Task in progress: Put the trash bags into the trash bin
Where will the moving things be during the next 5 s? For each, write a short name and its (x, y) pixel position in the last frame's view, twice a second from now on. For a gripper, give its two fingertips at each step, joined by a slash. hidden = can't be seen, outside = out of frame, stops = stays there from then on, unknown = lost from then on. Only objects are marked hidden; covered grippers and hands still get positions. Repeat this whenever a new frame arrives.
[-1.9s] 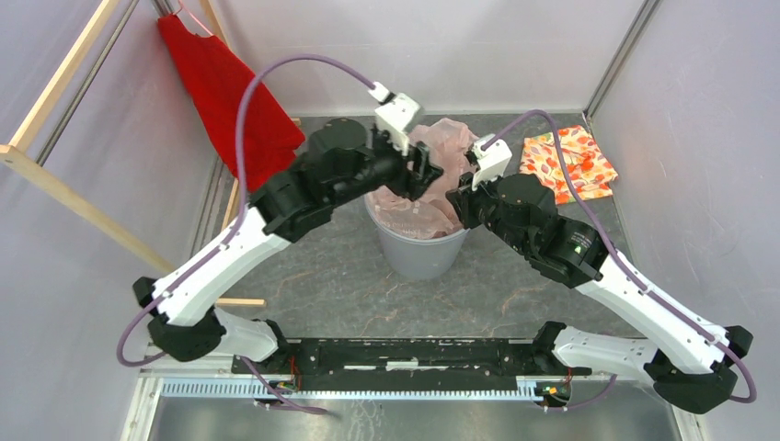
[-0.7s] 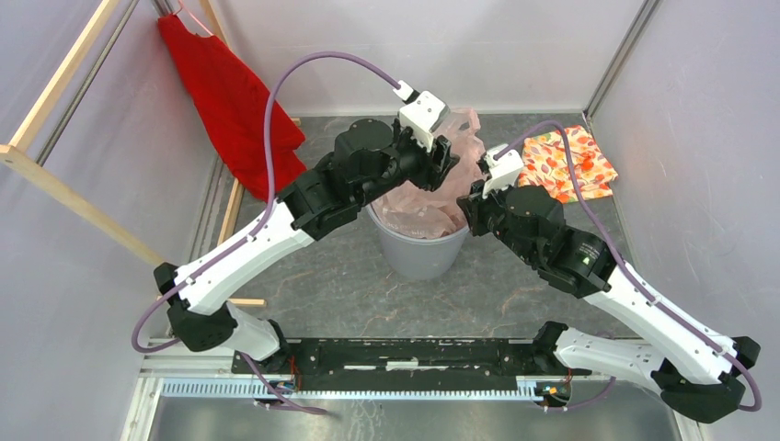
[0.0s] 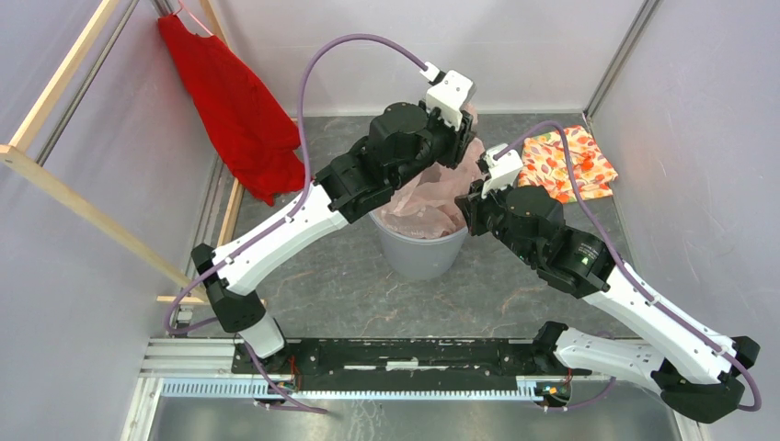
robot's left gripper: (466, 125)/(476, 131) (395, 126)/(395, 126) (385, 160)/(385, 160) (379, 157)/(379, 157) (368, 147)/(368, 147) (369, 158)/(369, 158) (372, 157)/(372, 157) (387, 170)/(387, 170) (394, 181)/(394, 181) (381, 167)/(381, 167) (379, 165)/(379, 165)
robot's right gripper: (457, 197)/(457, 197) (474, 197)/(474, 197) (455, 192)/(477, 179) (390, 213)/(409, 182) (438, 183)/(471, 162) (465, 199)/(504, 177) (449, 223)/(479, 200) (456, 206)/(498, 189) (436, 193)/(478, 180) (421, 187)/(462, 174) (437, 194)/(476, 185)

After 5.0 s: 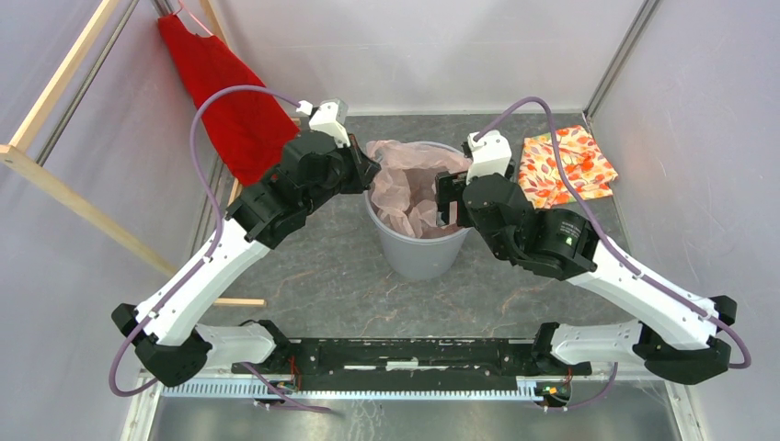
robot's left gripper: (379, 165)/(379, 165) (365, 159)/(365, 159) (334, 184)/(334, 184) (335, 202)/(335, 202) (343, 200)/(343, 200) (350, 199)/(350, 199) stops
robot's right gripper: (438, 194)/(477, 186) (471, 195)/(473, 195) (515, 217)/(515, 217) (511, 236)/(511, 236) (496, 230)/(521, 226) (459, 209)/(486, 194) (413, 220)/(430, 201) (404, 231)/(418, 213) (408, 226)/(408, 226) (406, 257)/(406, 257) (404, 262)/(416, 243)

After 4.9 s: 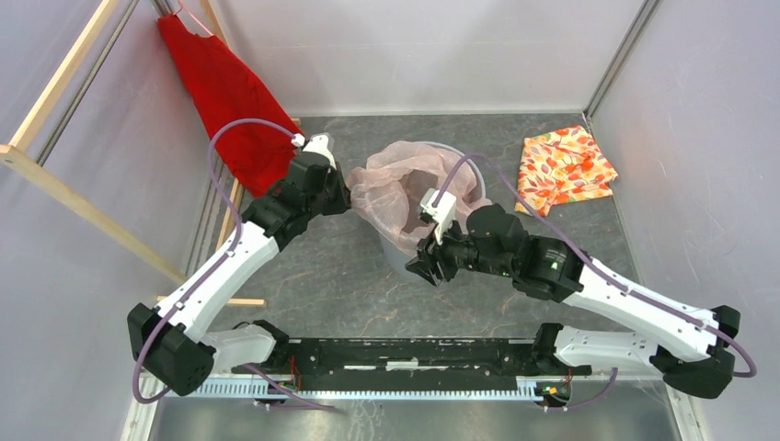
pink translucent trash bag: (417, 195) (422, 199) (422, 198) (424, 192) (427, 187) (430, 185) (428, 189) (429, 188) (428, 188) (428, 194) (427, 199)
robot's left gripper: (352, 195)/(352, 195) (352, 187)/(352, 187) (353, 187)/(353, 187) (354, 184)/(354, 184) (358, 178)/(358, 178) (358, 185)/(358, 185) (358, 194)/(358, 194) stops
robot's right gripper: (406, 266)/(416, 249) (411, 195)/(433, 176) (438, 170)/(455, 160) (455, 165)/(455, 165) (463, 124)/(463, 124) (468, 138)/(468, 138) (462, 142)/(485, 134) (479, 163)/(511, 152) (494, 194)/(503, 190) (505, 216)/(505, 216) (505, 222)/(505, 222)

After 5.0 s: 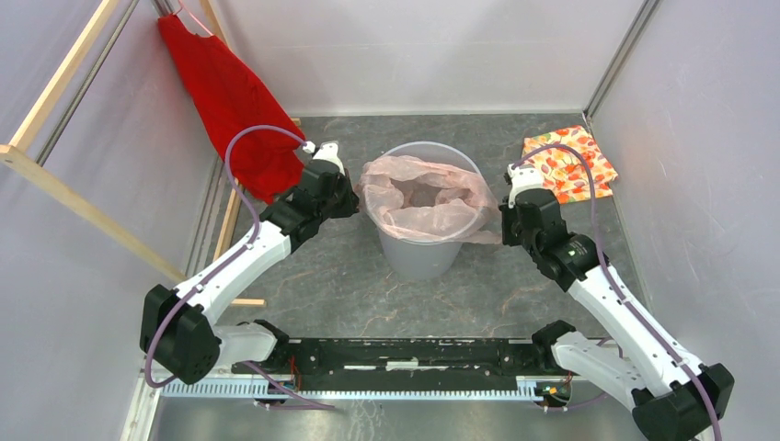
robot's left gripper: (357, 199)/(357, 199) (353, 201)/(353, 201) (354, 211)/(354, 211) (362, 192)/(362, 192) (365, 174)/(365, 174) (365, 174)/(365, 174) (365, 174)/(365, 174) (365, 174)/(365, 174) (365, 175)/(365, 175) (365, 177)/(365, 177) (363, 190)/(363, 190)
robot's right gripper: (506, 222)/(506, 222) (501, 212)/(508, 211) (496, 215)/(509, 213) (495, 222)/(515, 219) (493, 205)/(525, 199) (485, 178)/(516, 166) (451, 158)/(469, 144) (444, 158)/(458, 145) (452, 147)/(452, 147) (449, 132)/(449, 132) (456, 137)/(456, 137)

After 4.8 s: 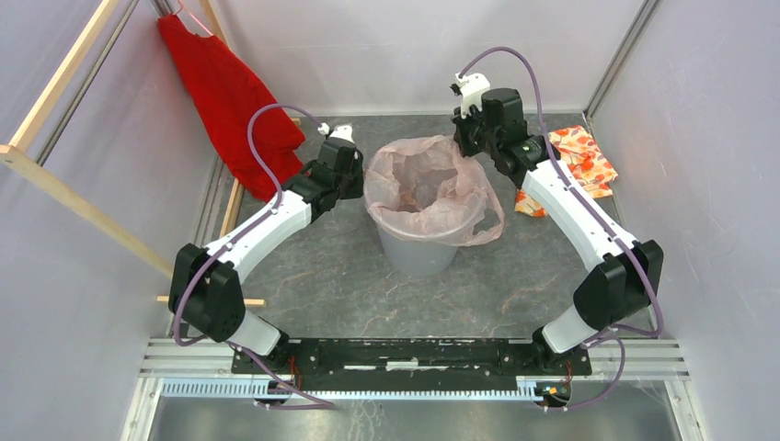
pink translucent trash bag: (429, 191) (424, 194) (423, 195) (423, 195) (423, 193) (423, 198) (422, 202) (422, 205) stops
robot's left gripper: (364, 185)/(364, 185) (362, 196)/(362, 196) (362, 198)/(362, 198) (363, 198)/(363, 198) (362, 198)/(362, 198) (358, 214)/(358, 214) (354, 232)/(354, 232) (353, 238)/(353, 238) stops
robot's right gripper: (456, 136)/(456, 136) (457, 139)/(458, 138) (466, 136)/(492, 129) (491, 191)/(515, 186) (482, 225)/(494, 223) (486, 239)/(487, 239) (486, 253)/(487, 252) (487, 262)/(487, 262) (493, 260)/(493, 260) (490, 258)/(501, 257) (494, 222)/(519, 220)

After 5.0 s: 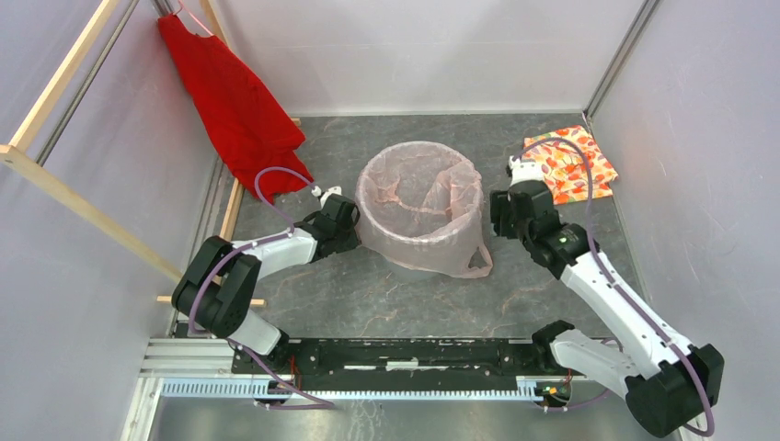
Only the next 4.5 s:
robot's right gripper: (494, 219)/(520, 217) (464, 174)/(494, 166) (407, 197)/(437, 181) (422, 223)/(447, 210) (426, 234)/(447, 220) (425, 240)/(446, 226) stops

